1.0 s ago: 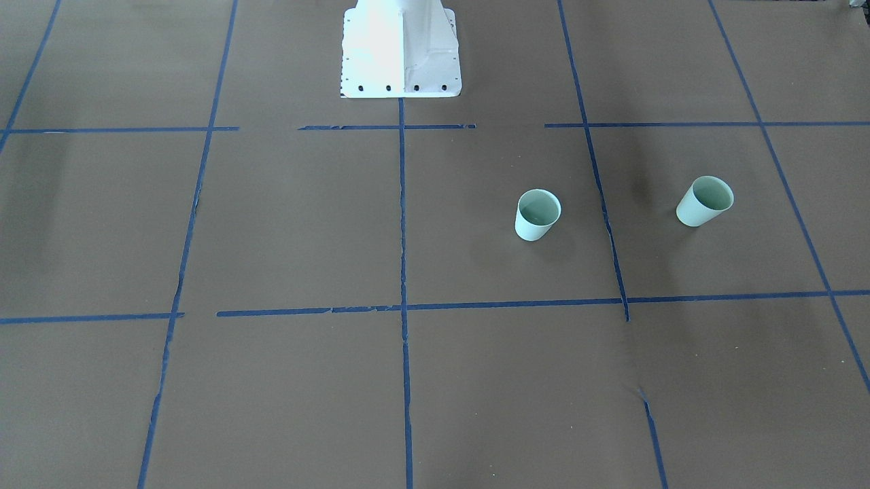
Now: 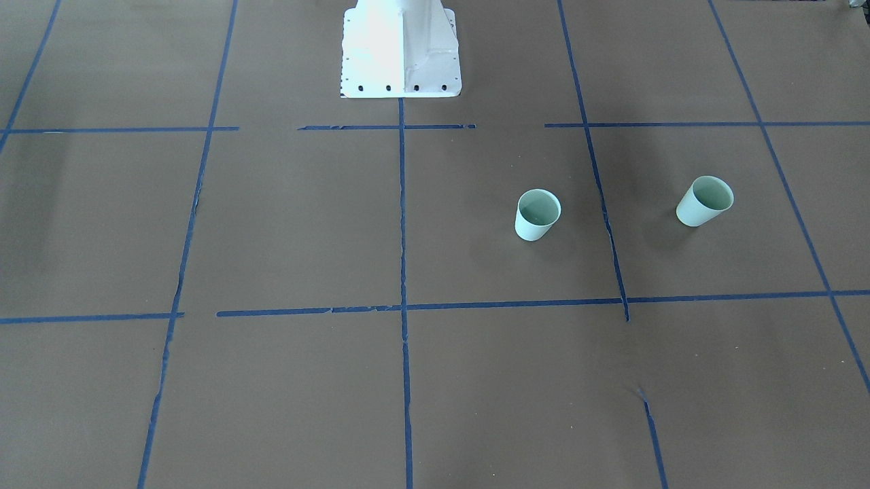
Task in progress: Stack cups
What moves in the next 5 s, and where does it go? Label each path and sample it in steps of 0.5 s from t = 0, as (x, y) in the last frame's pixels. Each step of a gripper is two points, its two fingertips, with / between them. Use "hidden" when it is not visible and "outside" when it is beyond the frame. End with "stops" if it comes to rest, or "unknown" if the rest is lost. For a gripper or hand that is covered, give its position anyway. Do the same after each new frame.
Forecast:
mint green cup: (704, 201) (704, 201) (704, 201) (704, 201) (704, 201) (701, 195) (673, 187) (625, 176) (577, 165) (559, 181) (551, 193)
robot's left gripper: outside outside/(838, 181) (808, 186)/(767, 187) (759, 194)/(719, 196) (731, 200)/(702, 201) (715, 202)/(714, 202) (713, 177)/(712, 177) (693, 154)/(692, 154) (595, 159)/(594, 159) (568, 180)/(566, 180) (566, 191)/(564, 192)

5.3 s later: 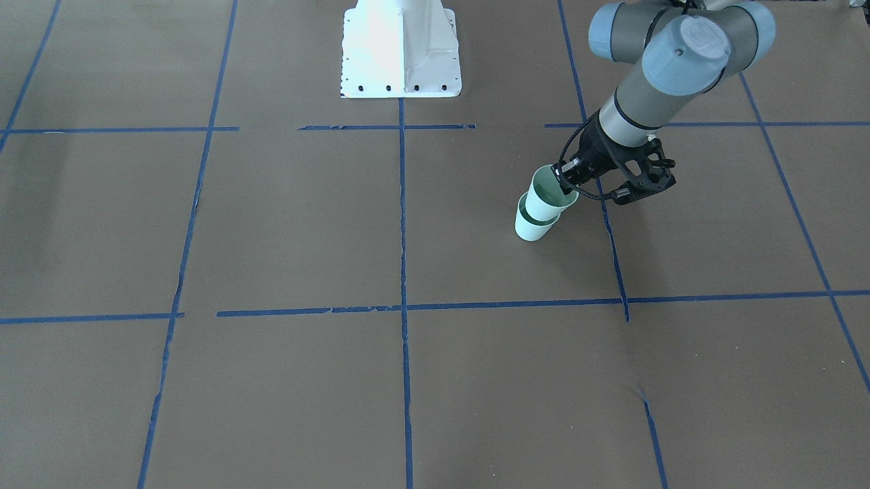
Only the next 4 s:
mint green cup: (551, 194) (546, 200) (542, 205) stops
robot's left gripper: (564, 191)/(563, 192) (576, 185)/(550, 193) (610, 182)/(565, 192) (751, 205)/(700, 212) outside/(842, 215) outside outside outside outside

